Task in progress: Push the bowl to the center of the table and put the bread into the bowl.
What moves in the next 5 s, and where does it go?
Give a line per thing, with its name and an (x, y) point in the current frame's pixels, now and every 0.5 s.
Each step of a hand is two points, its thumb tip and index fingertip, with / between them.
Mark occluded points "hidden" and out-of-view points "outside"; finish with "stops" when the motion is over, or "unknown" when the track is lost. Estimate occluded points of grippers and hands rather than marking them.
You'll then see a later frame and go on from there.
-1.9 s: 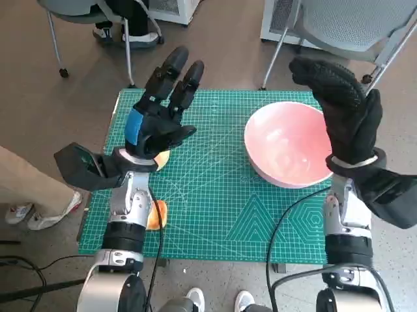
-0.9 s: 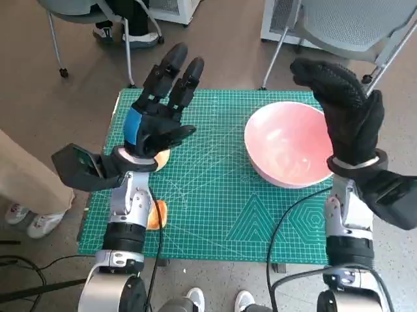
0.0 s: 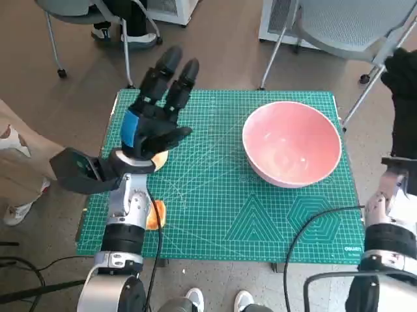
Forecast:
pink bowl: (293, 145) (293, 145) (293, 145) (293, 145) (291, 145) (288, 145) (283, 146) (272, 147) (261, 149) (249, 151) (243, 153)
left robot hand: (190, 130)/(195, 61) (190, 130)/(195, 61) (188, 130)/(192, 61) (186, 131)/(190, 62) (186, 131)/(189, 62) stops
right robot hand: (416, 78)/(395, 52) (416, 91)/(405, 68) (416, 99)/(394, 83) (414, 107)/(384, 99) (404, 111)/(370, 107) (387, 112)/(355, 109) (370, 112)/(340, 111) (354, 112)/(325, 111) (339, 112)/(311, 111) (324, 110)/(296, 111) (317, 108)/(291, 109)

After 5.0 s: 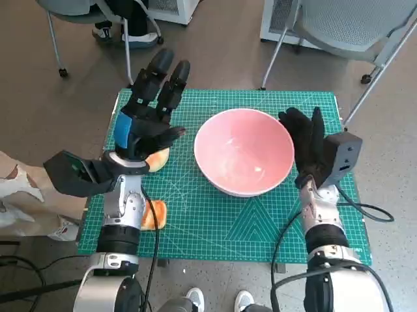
left robot hand: (184, 130)/(186, 62) (184, 131)/(186, 64) (185, 132)/(187, 66) (183, 134)/(186, 68) (175, 141)/(180, 71) (161, 165)/(170, 94) (144, 200)/(157, 130) (130, 228)/(148, 161) (132, 228)/(154, 172) (135, 229)/(159, 183) (138, 227)/(162, 185)
right robot hand: (317, 108)/(291, 109) (331, 100)/(290, 92) (344, 91)/(290, 76) (354, 86)/(288, 63) (349, 91)/(280, 68) (345, 95)/(275, 71) (343, 97)/(273, 73) (342, 99)/(272, 75) (346, 103)/(276, 79) (351, 107)/(280, 82) (353, 108)/(281, 83)

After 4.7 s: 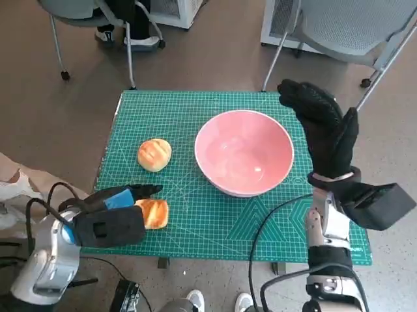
long bread loaf: (139, 214) (140, 213) (140, 205) (141, 200) (143, 209) (144, 214) (152, 179) (174, 151) (211, 130) (231, 133) (236, 153)
left robot hand: (136, 229)/(161, 188) (139, 226)/(162, 183) (142, 220)/(162, 180) (143, 216)/(162, 185) (141, 222)/(163, 197) (137, 229)/(163, 202) (148, 198)/(174, 163) (168, 171)/(197, 134) (201, 147)/(235, 113) (223, 139)/(257, 106) (233, 141)/(267, 107)
right robot hand: (352, 109)/(281, 83) (353, 108)/(281, 82) (354, 108)/(281, 82) (358, 107)/(283, 82) (355, 109)/(282, 84) (354, 109)/(282, 85) (350, 108)/(279, 85) (351, 108)/(280, 85) (355, 110)/(283, 85) (359, 112)/(287, 87) (363, 114)/(291, 88)

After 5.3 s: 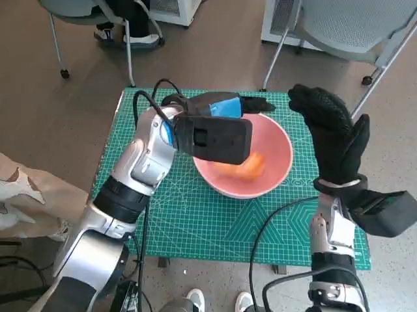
long bread loaf: (238, 165) (242, 153) stops
left robot hand: (240, 143)/(273, 107) (235, 138)/(273, 92) (181, 142)/(205, 78) (149, 148)/(164, 74) (152, 156)/(166, 89) (157, 160)/(171, 103) (158, 163)/(173, 117) (159, 165)/(174, 128) (158, 166)/(170, 131) (157, 166)/(167, 135) (155, 166)/(164, 137)
right robot hand: (365, 116)/(294, 88) (363, 116)/(291, 88) (361, 116)/(290, 89) (357, 115)/(287, 90) (354, 114)/(286, 90) (358, 114)/(288, 90) (362, 114)/(292, 90) (365, 115)/(295, 90) stops

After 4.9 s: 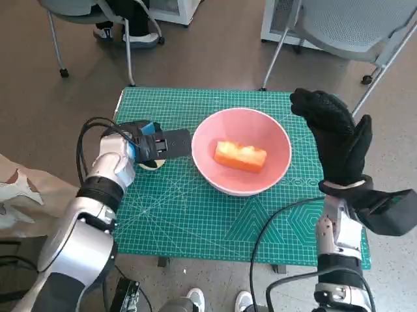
round bread bun: (150, 154) (151, 154) (153, 153) (159, 137) (173, 113) (201, 113) (239, 127) (250, 134) (258, 161) (237, 171) (229, 168)
left robot hand: (156, 166)/(164, 137) (156, 166)/(164, 137) (158, 164)/(166, 136) (161, 150)/(172, 121) (169, 129)/(188, 96) (192, 130)/(217, 94) (228, 144)/(257, 111) (237, 146)/(268, 111) (235, 152)/(267, 96) (223, 131)/(241, 66) (194, 113)/(206, 47)
right robot hand: (367, 116)/(295, 92) (367, 117)/(295, 93) (366, 117)/(295, 93) (366, 116)/(295, 93) (366, 115)/(295, 91) (366, 115)/(295, 91) (366, 116)/(296, 92) (370, 116)/(299, 91) (372, 116)/(300, 90) (376, 111)/(300, 83) (382, 98)/(298, 69)

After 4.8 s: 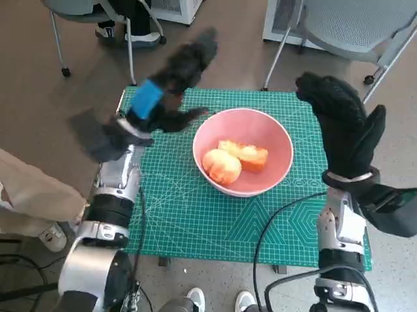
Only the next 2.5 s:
round bread bun: (222, 166) (239, 171) stops
left robot hand: (207, 111)/(214, 44) (175, 117)/(194, 50) (175, 122)/(191, 50) (178, 126)/(193, 51) (183, 129)/(199, 54) (184, 129)/(199, 55)
right robot hand: (381, 107)/(301, 77) (384, 86)/(295, 58) (375, 83)/(289, 57) (370, 83)/(286, 57) (369, 87)/(285, 58) (368, 89)/(285, 57)

